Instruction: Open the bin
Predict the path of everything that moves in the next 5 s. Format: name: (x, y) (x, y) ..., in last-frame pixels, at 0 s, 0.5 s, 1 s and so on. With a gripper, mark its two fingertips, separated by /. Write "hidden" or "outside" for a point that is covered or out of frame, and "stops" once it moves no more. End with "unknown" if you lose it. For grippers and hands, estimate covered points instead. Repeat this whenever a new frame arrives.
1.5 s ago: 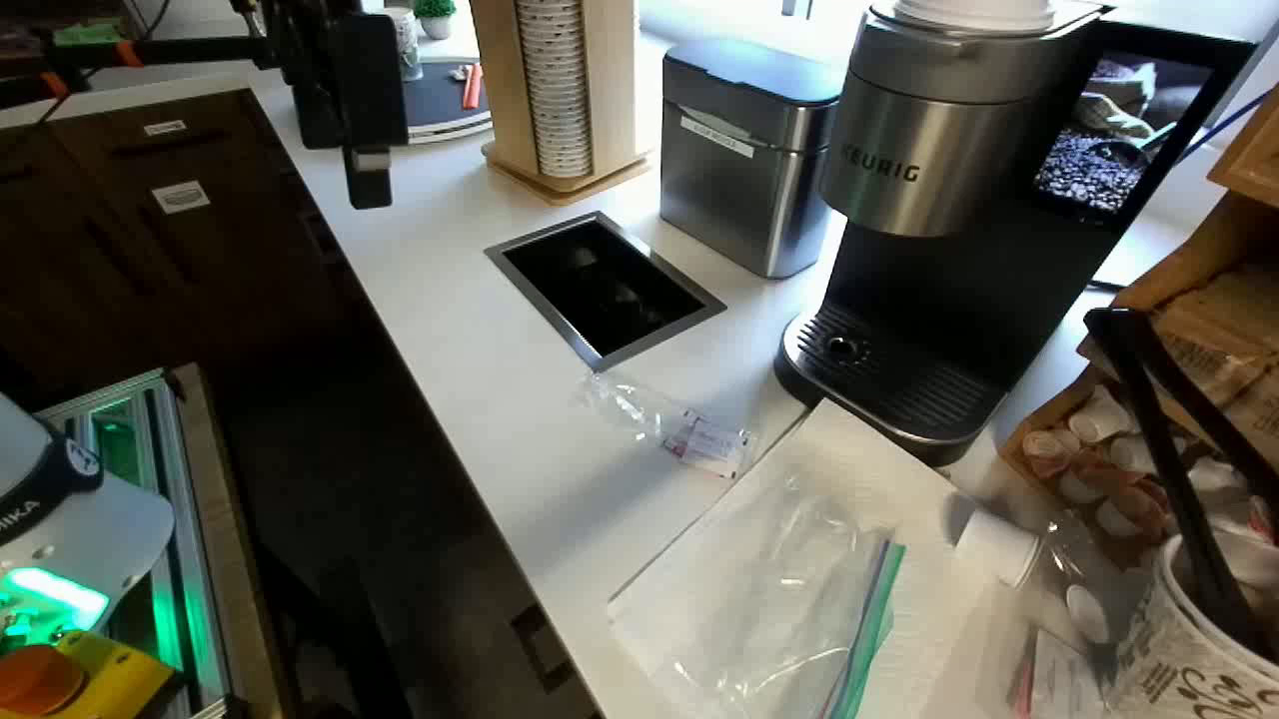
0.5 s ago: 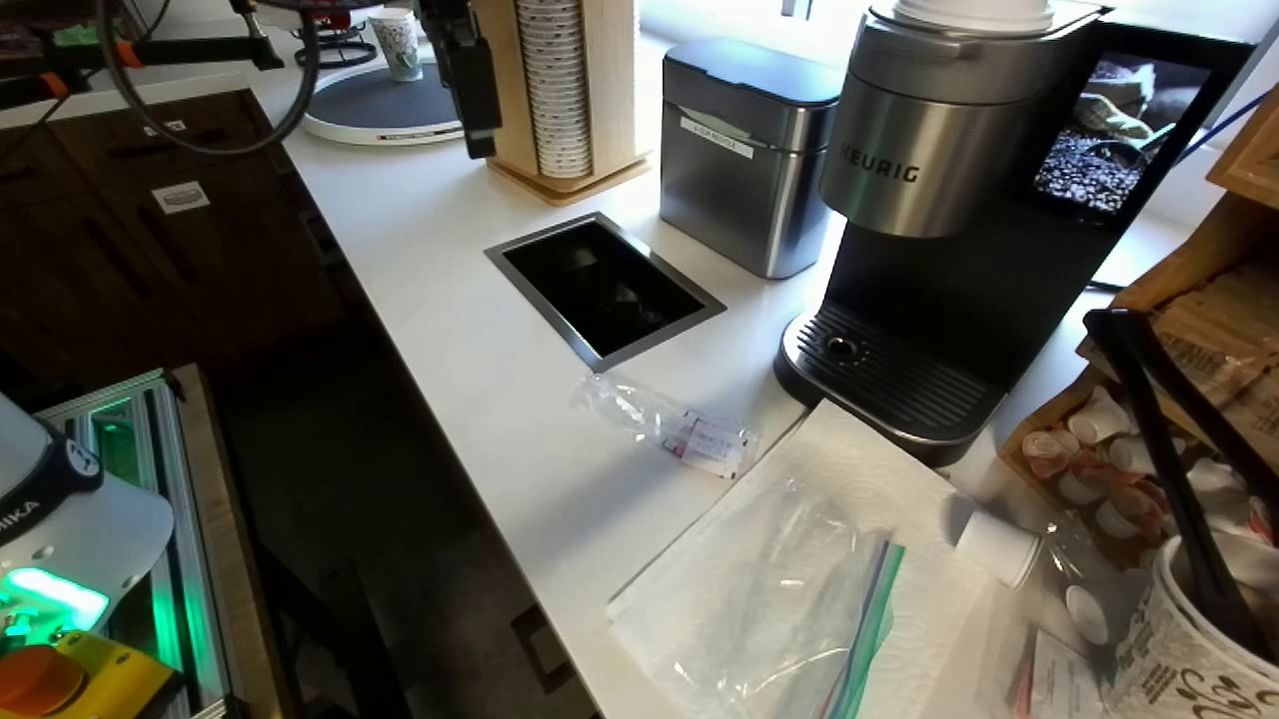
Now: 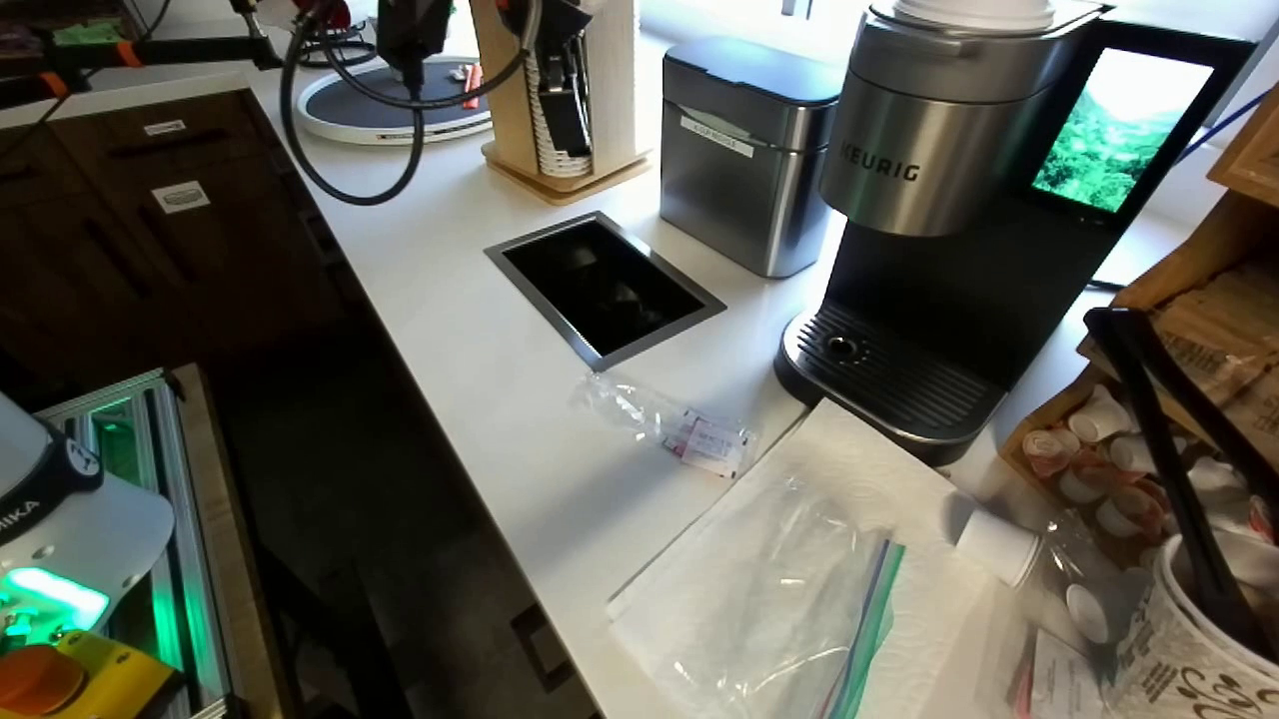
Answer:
gripper: (578, 156)/(572, 79) (645, 86)/outside (651, 88)/outside (681, 104)/(691, 11) (696, 119)/(705, 57) (710, 91)/(718, 36) (712, 90)/(721, 38) (716, 125)/(730, 71) (720, 114)/(733, 72) (725, 92)/(741, 45) (740, 59)/(754, 8)

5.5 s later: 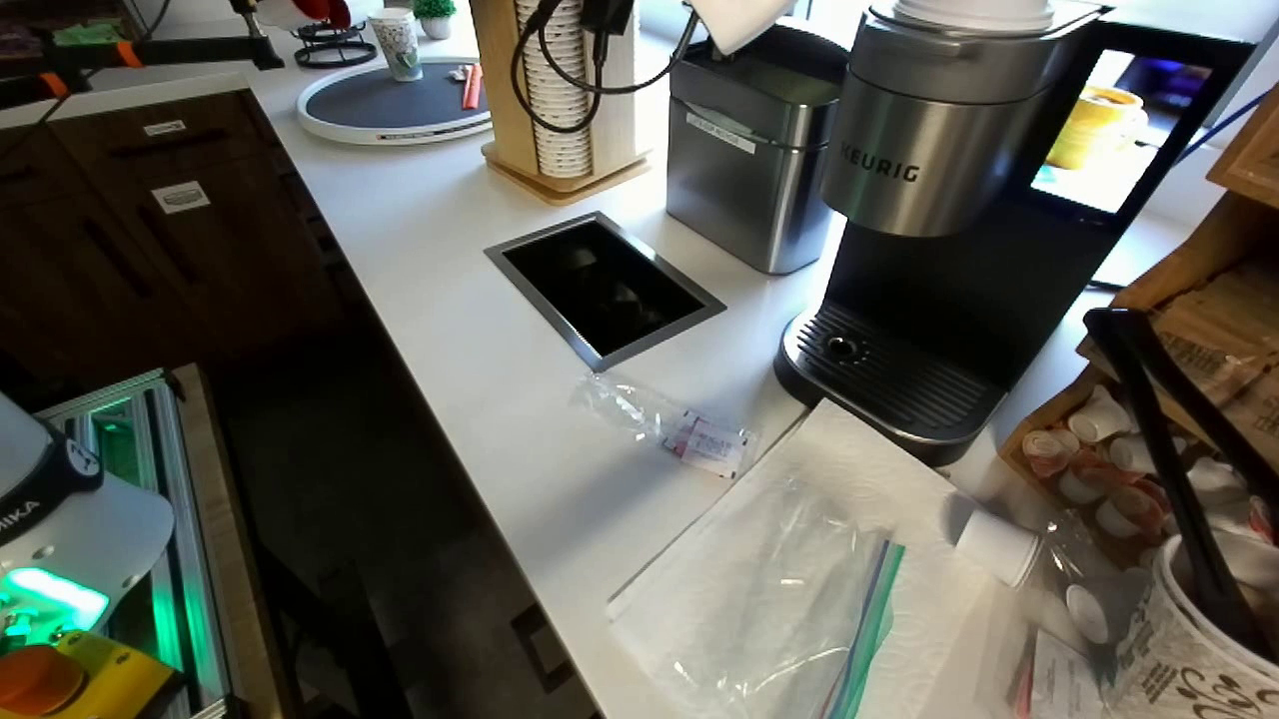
gray hinged bin lid: (769, 50) (769, 40) (768, 28) (766, 18) (767, 10) (771, 5) (772, 10) (765, 19) (772, 7) (782, 5) (788, 4)
gripper: (752, 32)/(756, 16) (742, 38)/(744, 27) (745, 14)/(747, 4) (756, 9)/outside outside outside outside (759, 20)/outside outside outside outside

